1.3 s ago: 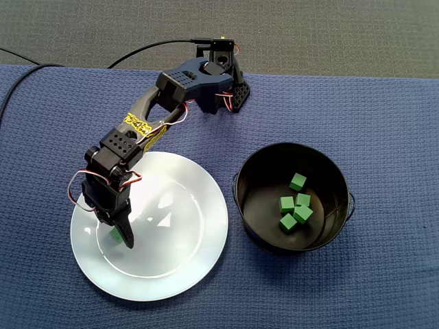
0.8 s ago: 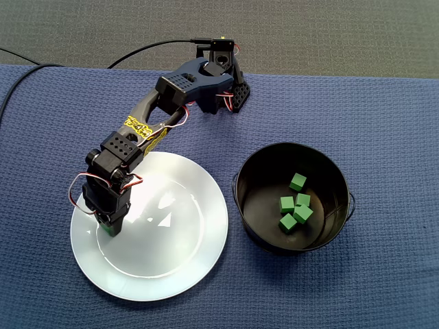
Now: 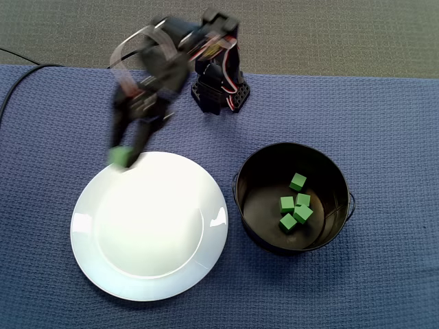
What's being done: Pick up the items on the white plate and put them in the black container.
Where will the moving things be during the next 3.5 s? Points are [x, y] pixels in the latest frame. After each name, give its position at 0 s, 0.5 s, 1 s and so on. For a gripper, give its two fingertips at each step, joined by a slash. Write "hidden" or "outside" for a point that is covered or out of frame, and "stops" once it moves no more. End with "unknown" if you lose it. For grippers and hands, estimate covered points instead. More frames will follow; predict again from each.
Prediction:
green cube: [121, 157] [213, 160] [277, 176] [282, 179] [286, 181] stops
gripper: [105, 160]/[107, 162] [267, 142]/[270, 141] [272, 186]/[274, 185] [270, 176]/[310, 170] [232, 155]/[233, 155] [212, 149]/[212, 149] [212, 143]/[212, 143] [212, 144]/[215, 144]

